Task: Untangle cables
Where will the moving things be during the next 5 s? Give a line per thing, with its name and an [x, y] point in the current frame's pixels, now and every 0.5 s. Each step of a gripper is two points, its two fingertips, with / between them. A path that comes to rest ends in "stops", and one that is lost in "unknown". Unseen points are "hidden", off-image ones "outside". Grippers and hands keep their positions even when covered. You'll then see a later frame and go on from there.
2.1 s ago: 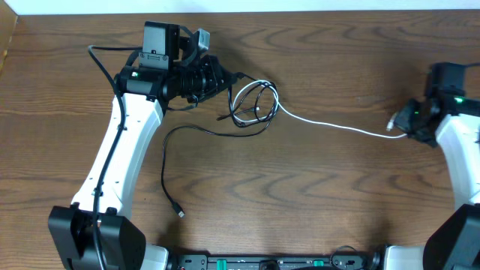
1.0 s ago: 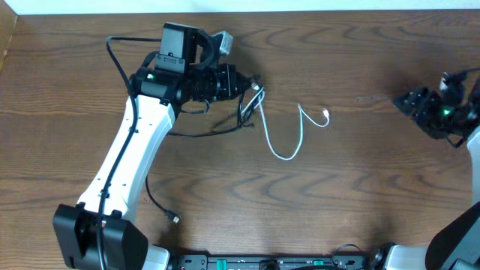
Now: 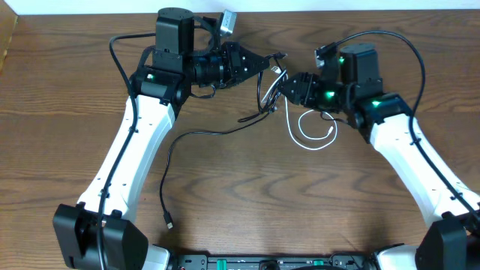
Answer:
white cable: [300, 119] [299, 120] [312, 137] [316, 151] [316, 148] [317, 148] [315, 138] [320, 127] [318, 116] [302, 126] [319, 125]
long black cable: [209, 143] [210, 143] [233, 146] [233, 160] [237, 160] [238, 160] [248, 160] [283, 149] [299, 136] [294, 154] [296, 155]
short black cable: [270, 89] [272, 92] [283, 95] [289, 139] [290, 146] [291, 146] [297, 140] [327, 131] [345, 131] [332, 131] [324, 128]
robot's left gripper: [267, 63]/[268, 63] [276, 68]/[276, 68] [251, 43]/[251, 43] [221, 88]/[239, 81] [273, 102]/[288, 107] [305, 112]/[314, 119] [303, 116]/[304, 118] [286, 105]/[287, 105] [248, 78]/[249, 78] [236, 81]/[256, 84] [279, 85]/[297, 91]
robot's right gripper: [278, 86]/[292, 91] [277, 88]/[282, 90] [318, 115]/[318, 115] [316, 129]/[316, 129] [306, 123]/[306, 123] [309, 120]/[309, 120] [313, 119]/[313, 119] [370, 118]/[370, 118] [380, 117]/[380, 117] [331, 109]/[331, 109] [327, 105]/[327, 105]

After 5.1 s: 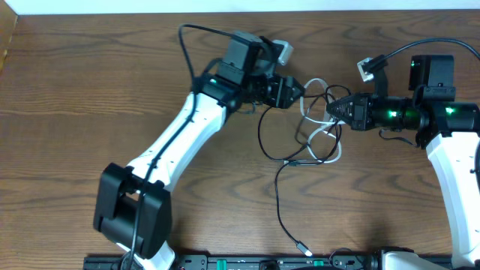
white cable: [323, 124] [324, 127] [325, 130] [325, 130] [325, 127] [325, 129] [325, 127] [325, 127] [335, 116] [340, 113] [337, 117]
short black cable: [323, 127] [324, 111] [325, 94] [315, 115] [329, 124] [338, 122] [341, 116] [341, 113] [381, 65] [394, 59] [379, 75]
robot's left gripper: [287, 86]/[305, 92] [309, 89]/[326, 98] [321, 73]/[336, 81] [318, 59]/[329, 63] [279, 84]/[280, 84] [272, 87]/[285, 90] [277, 97]/[294, 101] [253, 94]/[270, 97] [249, 92]/[268, 95] stops
robot's right gripper: [327, 107]/[327, 107] [325, 103]/[325, 103] [314, 72]/[314, 72] [300, 75]/[300, 75] [323, 77]/[336, 81] [326, 83]/[354, 96] [366, 109]/[384, 116] [371, 102]/[371, 102] [410, 3]/[410, 3] outside [379, 22]/[379, 22]

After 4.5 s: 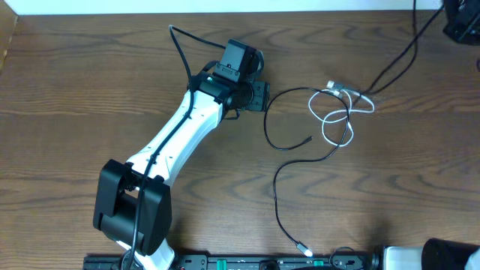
white cable: [340, 113] [337, 117] [335, 121] [334, 122] stops
short black cable: [394, 59] [379, 75] [365, 92] [350, 106] [330, 126] [309, 146] [364, 94] [418, 49] [463, 38] [461, 41] hidden
robot's left gripper: [248, 94]/[268, 97] [248, 95]/[267, 98] [246, 98]/[266, 101] [246, 100]/[266, 103] [246, 100]/[265, 104] [214, 92]/[234, 92] [205, 94]/[225, 93] [205, 94]/[225, 93] [205, 94]/[225, 94] [205, 94]/[225, 94] [218, 96]/[237, 96]
robot's right gripper: outside [379, 22]/[379, 22] [384, 40]/[384, 40] [346, 46]/[346, 46] [327, 68]/[327, 68] [302, 116]/[302, 116] [300, 31]/[300, 31] outside outside [412, 59]/[434, 73] [343, 88]/[359, 92]

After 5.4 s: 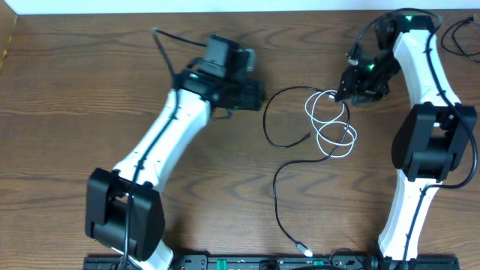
white cable: [331, 123] [331, 123] [331, 123] [338, 122] [305, 115] [260, 79] [207, 63] [163, 77] [182, 86] [200, 94] [224, 95]
long black cable: [302, 149] [302, 149] [302, 149] [302, 149] [277, 156] [250, 154] [237, 151] [263, 136] [330, 97] [396, 57] [432, 81]
robot's left gripper: [248, 96]/[267, 97] [308, 130]/[326, 126] [321, 143]/[339, 139] [326, 133]/[327, 132] [291, 100]/[293, 100] [235, 56]/[236, 56] outside [117, 58]/[118, 57] [135, 71]/[136, 70] [175, 61]/[176, 61] [216, 63]/[218, 63]
robot's right gripper: [338, 98]/[353, 101] [381, 80]/[399, 88] [382, 80]/[399, 88] [382, 80]/[400, 88] [379, 80]/[397, 87] [341, 76]/[356, 81] [295, 76]/[310, 74] [243, 106]/[258, 101] [249, 113]/[249, 113] [430, 14]/[430, 14] outside

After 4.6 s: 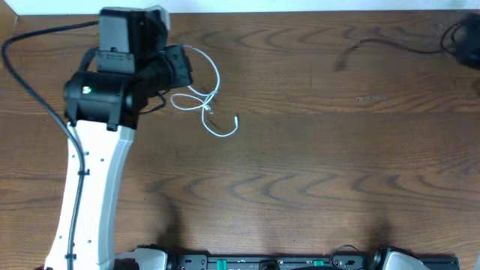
white cable: [204, 96] [229, 94] [249, 93] [253, 89] [272, 77] [291, 90] [334, 61] [445, 81] [474, 119] [477, 120] hidden
long black cable: [409, 49] [438, 89] [459, 124] [449, 143] [444, 147] stops
robot's left gripper: [184, 61]/[185, 61] [221, 64]/[222, 64] [245, 60]/[247, 60] [246, 60]/[248, 60] [275, 41]/[276, 41] [286, 56]/[287, 56] [262, 59]/[278, 60] [251, 57]/[269, 58] [248, 60]/[267, 61] [202, 66]/[242, 67] [198, 67]/[239, 68]
robot's right gripper: [474, 16]/[474, 16] outside outside outside [373, 39]/[394, 33] [290, 58]/[298, 51] [359, 25]/[359, 25] outside outside [390, 59]/[425, 74] [347, 83]/[393, 80]

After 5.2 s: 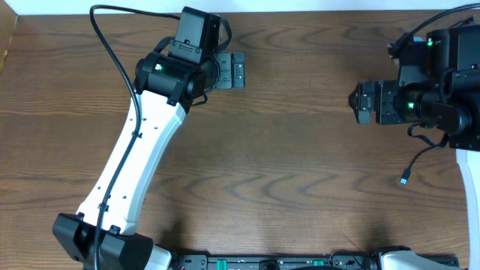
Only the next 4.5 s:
robot's left gripper: [198, 67]/[239, 68] [198, 67]/[239, 68] [197, 67]/[238, 68] [197, 67]/[238, 68] [197, 67]/[238, 68] [189, 67]/[230, 68] [136, 80]/[177, 73] [139, 134]/[181, 139] [143, 151]/[183, 155] [140, 151]/[181, 154]
robot's right gripper: [351, 99]/[397, 97] [358, 70]/[406, 67] [366, 135]/[412, 133] [353, 151]/[394, 148] stops

